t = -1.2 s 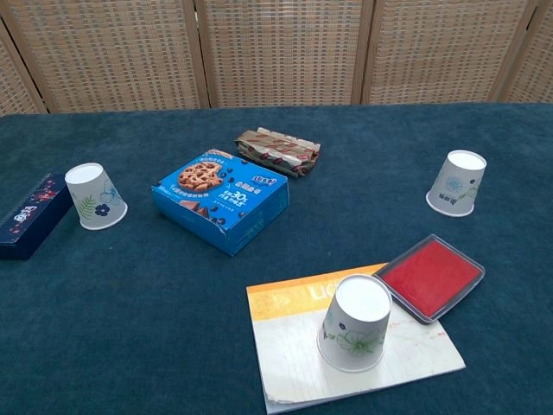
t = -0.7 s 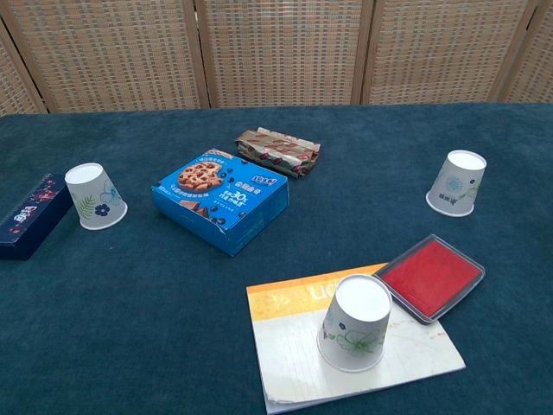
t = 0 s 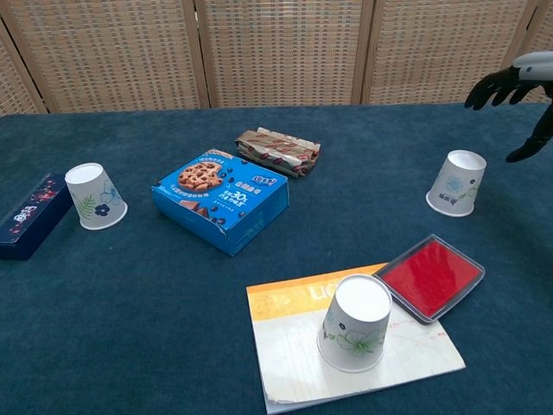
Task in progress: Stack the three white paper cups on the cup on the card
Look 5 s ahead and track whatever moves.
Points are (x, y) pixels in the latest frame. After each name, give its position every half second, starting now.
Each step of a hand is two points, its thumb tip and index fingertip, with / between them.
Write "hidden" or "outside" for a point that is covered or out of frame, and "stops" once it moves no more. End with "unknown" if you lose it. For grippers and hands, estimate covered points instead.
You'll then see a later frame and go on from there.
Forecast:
white paper cup with blue flowers: (456, 183) (456, 183) (455, 183) (448, 174) (450, 204) (421, 241) (376, 261) (363, 277) (356, 317) stops
right robot hand: (507, 159)/(474, 109) (472, 179)/(453, 145) (467, 178)/(452, 155) (467, 167)/(445, 140) (483, 197)/(439, 160) (456, 237)/(403, 195) (406, 259)/(354, 217) (402, 268)/(337, 213) (457, 262)/(332, 160) (535, 156)/(463, 67) outside

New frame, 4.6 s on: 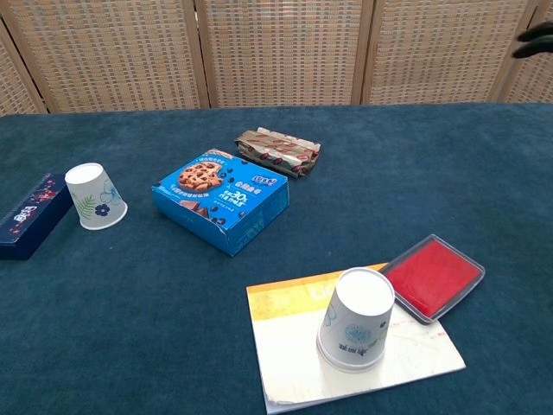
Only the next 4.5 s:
white paper cup with flowers and fern: (96, 196) (96, 196) (96, 196) (91, 192) (179, 190) (287, 208) (355, 237) (362, 254) (364, 287) (361, 308)
left robot hand: outside (17, 192)/(76, 107) (62, 201)/(105, 146) (78, 197)/(98, 165) (154, 197)/(192, 152) (256, 214)/(310, 167) (326, 241)/(386, 202) (333, 256)/(395, 221) (330, 277)/(450, 223) (274, 234)/(402, 154)

